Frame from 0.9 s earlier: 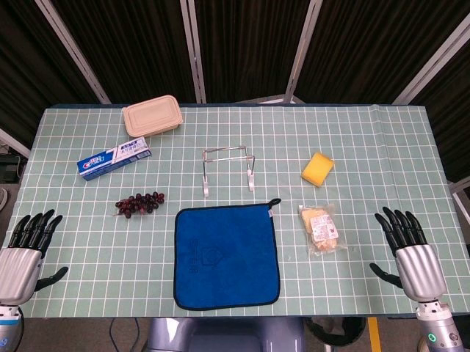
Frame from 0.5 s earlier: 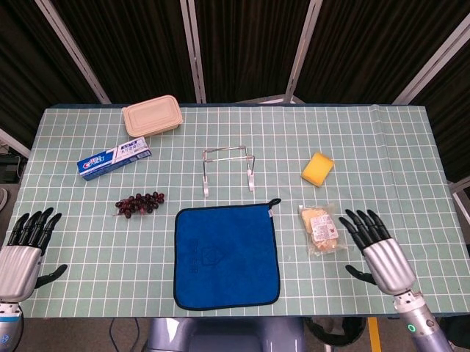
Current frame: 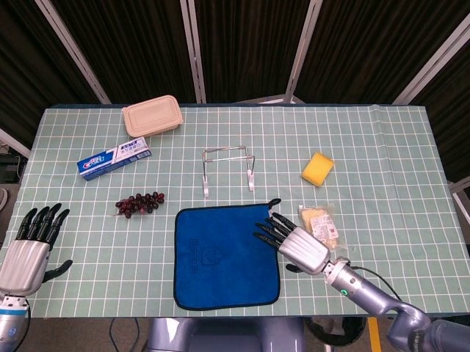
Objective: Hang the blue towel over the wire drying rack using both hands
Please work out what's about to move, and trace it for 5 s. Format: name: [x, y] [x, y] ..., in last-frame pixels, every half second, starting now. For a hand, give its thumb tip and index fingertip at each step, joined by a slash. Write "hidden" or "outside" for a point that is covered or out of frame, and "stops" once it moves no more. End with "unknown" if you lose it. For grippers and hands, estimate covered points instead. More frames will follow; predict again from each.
left robot hand: [71, 261]/[68, 210] [72, 260]/[70, 210] [76, 261]/[75, 211] [78, 262]/[77, 212] [78, 263]/[80, 213] [110, 265]/[123, 222] [162, 260]/[176, 243] [175, 250]/[185, 240] [185, 247]/[195, 239] [192, 249]/[202, 242] [198, 248]/[204, 244]
right robot hand: [286, 266]/[254, 234] [274, 255]/[250, 237] [272, 252]/[254, 237] [268, 253]/[249, 239] [263, 252]/[246, 233] [257, 250]/[250, 243] [254, 248]/[249, 244] [256, 247]/[252, 243] [258, 247]/[253, 243] [257, 248]/[252, 243] [256, 250]/[251, 246]

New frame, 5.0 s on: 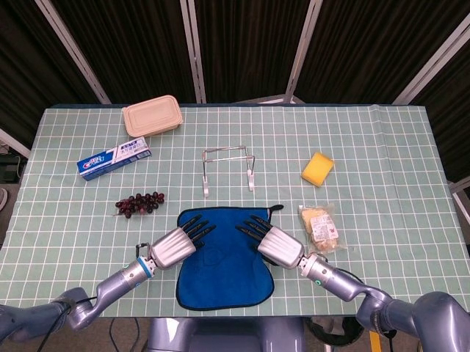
blue towel: [225, 258] [225, 259] [222, 237] [219, 198] [221, 173] [226, 153] [230, 147] [232, 155] [231, 162] [230, 166] [228, 166]
left robot hand: [198, 248]/[204, 244] [197, 247]/[202, 244] [192, 217]/[197, 212] [182, 180]/[189, 168] [184, 155]/[191, 141] [187, 139]/[193, 125] [188, 138]/[193, 124] [188, 147]/[194, 135] [185, 154]/[191, 143] [184, 159]/[189, 147] [178, 170]/[187, 134]
right robot hand: [256, 250]/[251, 246] [255, 252]/[250, 248] [254, 226]/[248, 221] [250, 181]/[242, 169] [255, 144]/[248, 132] [263, 122]/[255, 109] [267, 115]/[260, 103] [272, 124]/[265, 112] [269, 131]/[263, 120] [269, 133]/[262, 122] [273, 143]/[265, 116]

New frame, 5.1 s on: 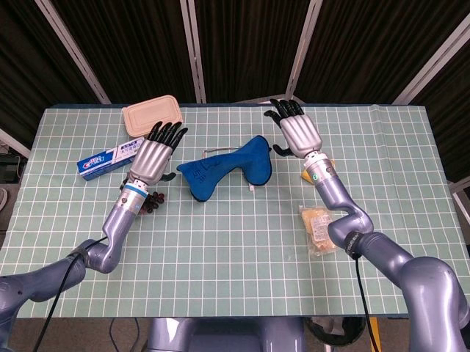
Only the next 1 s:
left robot hand: [175, 174]/[187, 129] [134, 184]/[141, 136] [78, 225]/[70, 172]
right robot hand: [274, 146]/[265, 114] [296, 164]/[287, 128] [355, 219]/[360, 166]

